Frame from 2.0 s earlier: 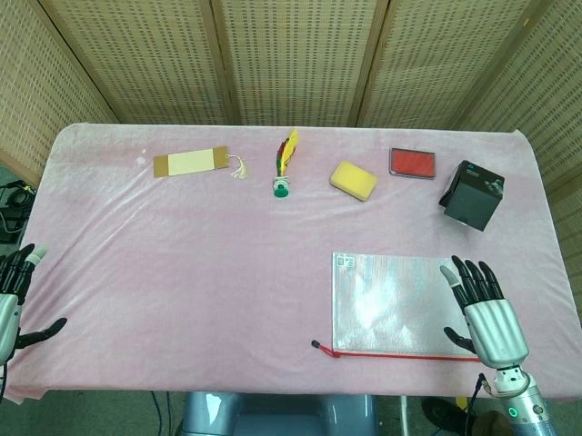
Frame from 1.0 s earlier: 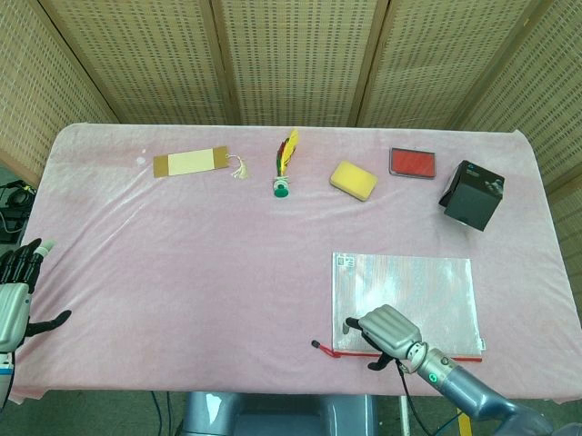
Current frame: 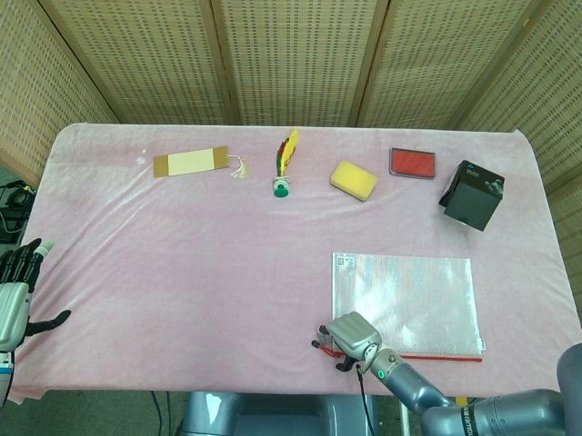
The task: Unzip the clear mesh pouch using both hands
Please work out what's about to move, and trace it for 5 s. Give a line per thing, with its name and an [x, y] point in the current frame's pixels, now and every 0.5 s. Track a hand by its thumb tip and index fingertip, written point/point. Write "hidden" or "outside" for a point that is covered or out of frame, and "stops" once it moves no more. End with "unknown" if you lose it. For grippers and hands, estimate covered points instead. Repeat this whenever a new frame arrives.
clear mesh pouch with red zipper: [405, 306] [405, 306] [405, 306] [405, 306] [405, 306] [403, 306] [385, 301] [350, 293] [327, 289] stops
left robot hand: [70, 312]/[54, 242] [70, 312]/[54, 242] [70, 312]/[54, 242] [70, 312]/[54, 242] [70, 312]/[54, 242] [71, 312]/[55, 242] [70, 311]/[53, 242] [69, 310]/[50, 240] [97, 302]/[84, 233] [165, 283]/[170, 217] [210, 284]/[219, 219]
right robot hand: [336, 366]/[323, 342] [336, 372]/[323, 351] [336, 366]/[326, 350] [333, 358]/[327, 351] [331, 359]/[327, 352] [327, 356]/[323, 350] [308, 334]/[306, 328] [281, 302]/[280, 296] [264, 284]/[264, 278] [265, 278]/[265, 272] [263, 273]/[264, 268]

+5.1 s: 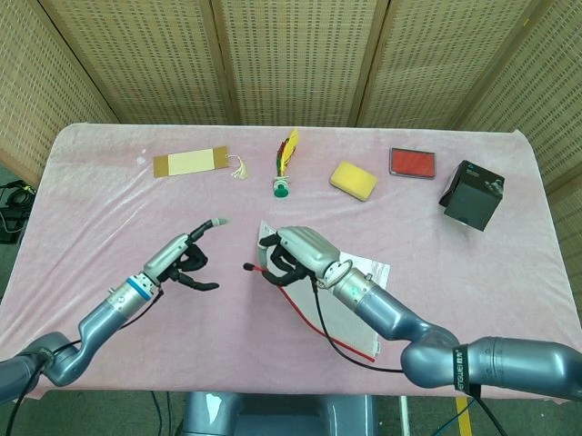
clear mesh pouch with red zipper: [324, 286] [324, 285] [323, 285] [320, 286] [315, 288] [309, 275] [298, 258] [289, 249] [276, 237] [262, 221] [252, 210]
left robot hand: [218, 285]/[227, 221] [239, 294]/[255, 247] [253, 299]/[264, 251] [260, 294]/[267, 257] [262, 274]/[265, 259] [261, 258]/[264, 252] [259, 246]/[262, 239] [257, 237]/[260, 229] [252, 226]/[254, 218] [238, 210]/[239, 202] [215, 192]/[214, 181]
right robot hand: [263, 272]/[264, 267] [259, 274]/[260, 268] [260, 273]/[261, 267] [264, 270]/[265, 263] [268, 269]/[268, 261] [274, 269]/[275, 263] [282, 277]/[282, 271] [288, 279]/[287, 272] [299, 276]/[298, 270] [310, 273]/[311, 267] [322, 266]/[323, 261]

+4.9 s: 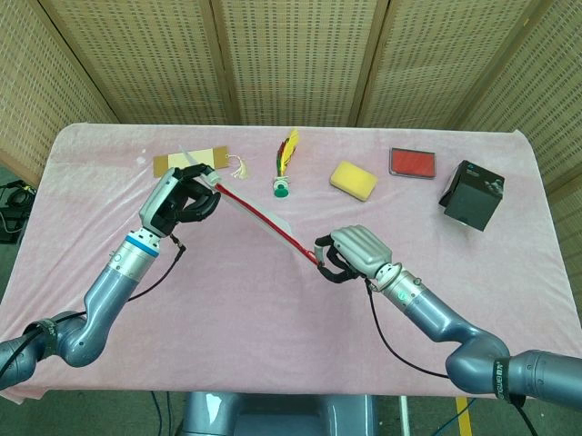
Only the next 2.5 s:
clear mesh pouch with red zipper: [252, 210] [250, 211] [247, 207] [246, 212] [224, 252] [192, 297]
left robot hand: [219, 194]/[218, 184] [200, 181]/[199, 170] [190, 175]/[189, 164] [192, 186]/[188, 150] [175, 204]/[158, 125] [139, 203]/[105, 113]
right robot hand: [319, 267]/[320, 262] [332, 263]/[334, 258] [342, 263]/[343, 258] [349, 267]/[342, 241] [368, 268]/[351, 207] [388, 259]/[372, 193]

